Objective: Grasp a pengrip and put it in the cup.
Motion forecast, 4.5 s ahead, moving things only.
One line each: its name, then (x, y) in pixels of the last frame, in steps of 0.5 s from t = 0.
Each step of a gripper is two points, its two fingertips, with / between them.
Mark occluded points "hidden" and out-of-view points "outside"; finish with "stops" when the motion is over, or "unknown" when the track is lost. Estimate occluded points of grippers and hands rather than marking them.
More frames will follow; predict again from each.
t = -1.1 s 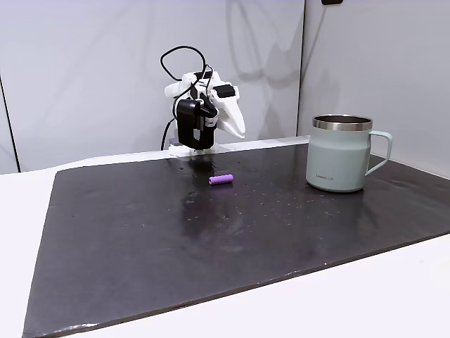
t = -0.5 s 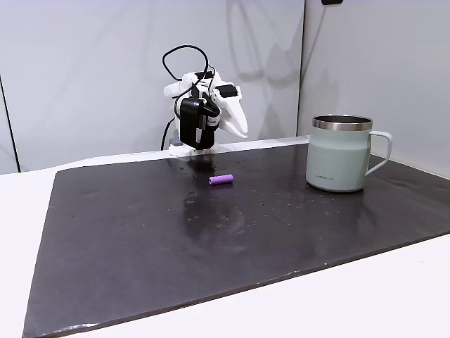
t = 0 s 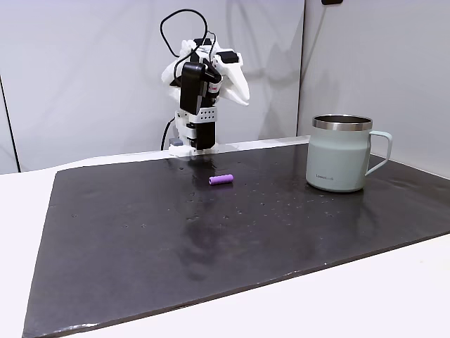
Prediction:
purple pen grip: (221, 180) (221, 180) (221, 180) (221, 180) (221, 176) (229, 164) (262, 131) (295, 98) (323, 81) (335, 85)
white robot gripper: (248, 101)/(247, 105) (232, 104)/(229, 109) (227, 138)/(220, 138) (224, 170)/(216, 164) (222, 178)/(216, 171) (226, 168)/(224, 163) (261, 134)/(256, 131) (296, 100)/(289, 100) (324, 82)/(316, 83) (336, 86)/(328, 87)

